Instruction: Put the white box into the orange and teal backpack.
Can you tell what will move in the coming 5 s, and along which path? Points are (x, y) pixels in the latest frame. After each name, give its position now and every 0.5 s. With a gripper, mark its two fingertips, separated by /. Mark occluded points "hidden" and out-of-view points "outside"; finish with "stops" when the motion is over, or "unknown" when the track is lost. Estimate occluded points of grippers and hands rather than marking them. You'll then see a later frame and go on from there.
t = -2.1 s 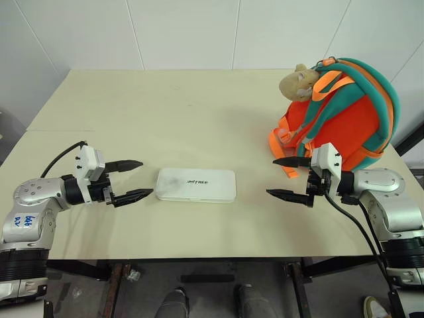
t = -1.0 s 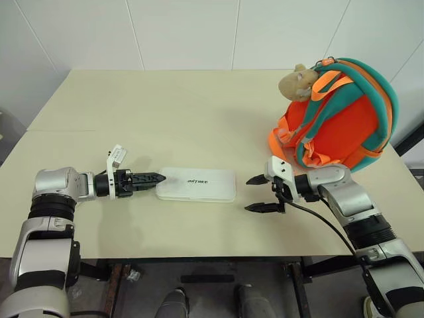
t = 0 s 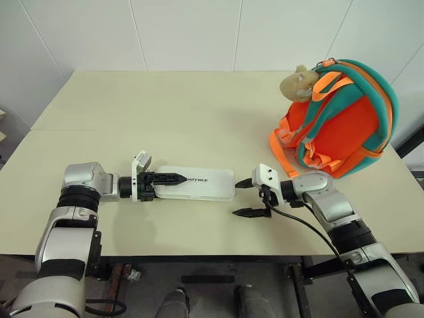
white box: (194, 184) (203, 181) (198, 166) (176, 164) (164, 164) (162, 163) (153, 156) (139, 147) (126, 138) (122, 132) (153, 146)
orange and teal backpack: (341, 117) (341, 117) (341, 117) (341, 117) (326, 112) (320, 109) (297, 109) (277, 120) (265, 138) (255, 153) (256, 156)
tan plush zipper charm: (298, 85) (298, 85) (298, 85) (298, 85) (297, 71) (291, 70) (257, 82) (231, 107) (220, 135) (212, 159) (213, 166)
left gripper: (180, 189)/(187, 179) (187, 188)/(193, 183) (182, 176)/(186, 172) (166, 176)/(169, 172) (156, 178)/(158, 173) (155, 176)/(157, 172) (147, 171)/(149, 165) (134, 164)/(136, 160) (120, 158)/(123, 155) (114, 154)/(117, 153) (140, 156)/(143, 162)
right gripper: (234, 186)/(232, 213) (241, 192)/(239, 220) (272, 163)/(258, 187) (314, 134)/(303, 142) (292, 109)/(274, 118) (281, 107)/(264, 111) (253, 111)/(239, 113) (240, 132)/(230, 136) (245, 159)/(238, 166) (249, 181)/(244, 190) (250, 185)/(246, 195)

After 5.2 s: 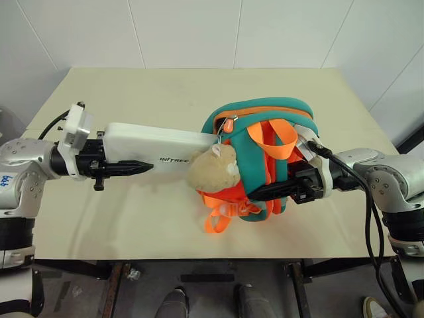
white box: (165, 151) (206, 134) hidden hidden hidden hidden hidden hidden hidden hidden hidden
orange and teal backpack: (256, 157) (254, 153) (251, 156) (248, 159) (247, 159) (246, 160) (245, 161) (244, 161) (240, 162) (231, 162) (240, 162)
tan plush zipper charm: (213, 169) (204, 157) (200, 165) (202, 173) (206, 173) (210, 176) (214, 180) (215, 177) (176, 160) (156, 183) (170, 195)
left gripper: (150, 156)/(154, 166) (200, 137)/(203, 146) (218, 135)/(218, 149) (191, 145)/(189, 169) (182, 155)/(177, 188) (190, 160)/(186, 198) (199, 165)/(195, 208) (220, 160)/(223, 205) (179, 153)/(179, 178) (156, 176)/(160, 193) (156, 176)/(160, 198)
right gripper: (251, 187)/(247, 197) (248, 186)/(243, 195) (245, 188)/(240, 198) (244, 188)/(239, 198) (243, 188)/(239, 198) (242, 189)/(238, 199) (242, 190)/(237, 200) (239, 189)/(235, 199) (238, 193)/(234, 202) (235, 195)/(230, 203) (263, 181)/(256, 196)

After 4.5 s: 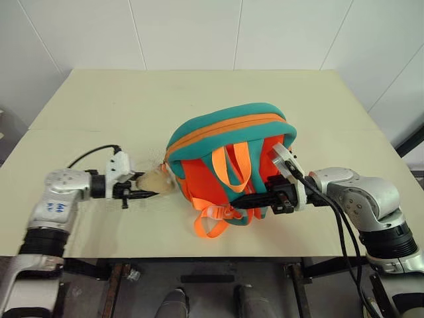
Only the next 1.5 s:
orange and teal backpack: (231, 162) (240, 162) (249, 162) (253, 161)
tan plush zipper charm: (156, 183) (170, 195) (185, 208) (195, 218)
left gripper: (156, 176)/(160, 193) (156, 176)/(160, 198) (155, 176)/(160, 202) (154, 174)/(160, 204)
right gripper: (235, 195)/(230, 203) (263, 181)/(256, 196) (292, 167)/(282, 189) (321, 154)/(305, 180)

